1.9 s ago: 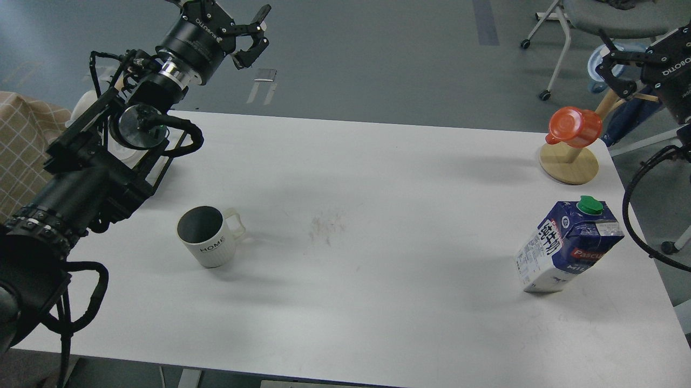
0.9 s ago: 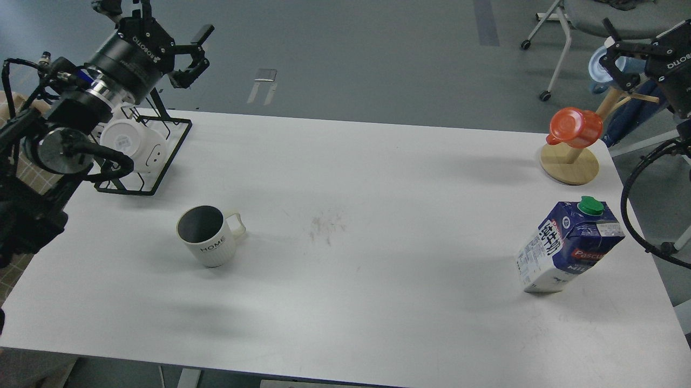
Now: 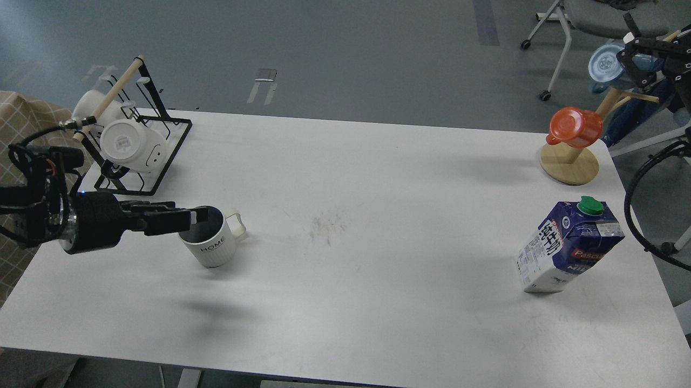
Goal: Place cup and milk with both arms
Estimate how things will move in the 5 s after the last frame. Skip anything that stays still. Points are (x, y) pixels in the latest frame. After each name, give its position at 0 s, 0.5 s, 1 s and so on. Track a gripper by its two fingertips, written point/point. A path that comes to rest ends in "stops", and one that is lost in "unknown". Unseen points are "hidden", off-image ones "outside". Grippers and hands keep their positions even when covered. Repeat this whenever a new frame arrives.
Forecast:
white mug with HOME lettering: (209, 237) (209, 237) (205, 233) (284, 191) (337, 240) (340, 246) stops
robot's left gripper: (208, 212)/(178, 207) (223, 247)/(205, 230) (214, 239)/(214, 239) (299, 201)/(299, 201) (343, 253)/(343, 253) (359, 272)/(340, 229) (348, 37)/(320, 53) outside outside/(182, 28) outside/(183, 29) outside/(188, 32)
robot's right gripper: outside/(636, 15) outside/(654, 13) outside/(652, 15) outside/(673, 22) outside/(683, 27) outside/(684, 33) outside outside (655, 305)/(597, 311) (626, 277)/(572, 280) (585, 273)/(535, 279)

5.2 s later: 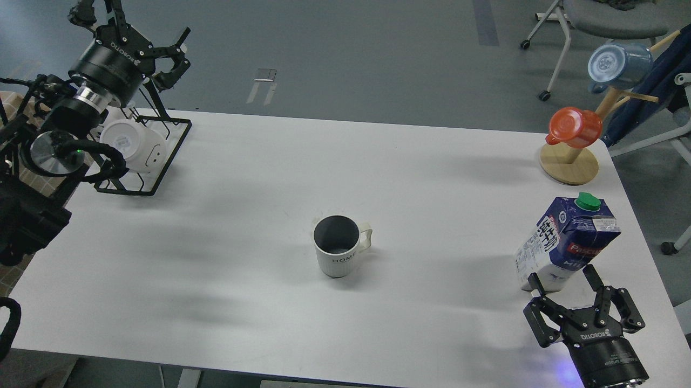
blue and white milk carton: (565, 242) (565, 245) (565, 245) (565, 245) (565, 245) (566, 245) (572, 242) (551, 219) (444, 214) (409, 229) (403, 232)
robot's left gripper: outside/(183, 27) outside/(181, 27) outside/(184, 28) outside/(174, 14) outside/(196, 1) outside/(201, 1) outside outside outside/(205, 2) stops
robot's right gripper: (590, 269)/(539, 276) (601, 270)/(548, 275) (602, 268)/(550, 272) (611, 260)/(557, 263) (609, 248)/(563, 251) (604, 244)/(563, 247) (588, 238)/(580, 239) (569, 217)/(564, 218) (453, 206)/(448, 208) (415, 228)/(409, 232) (435, 231)/(395, 255)

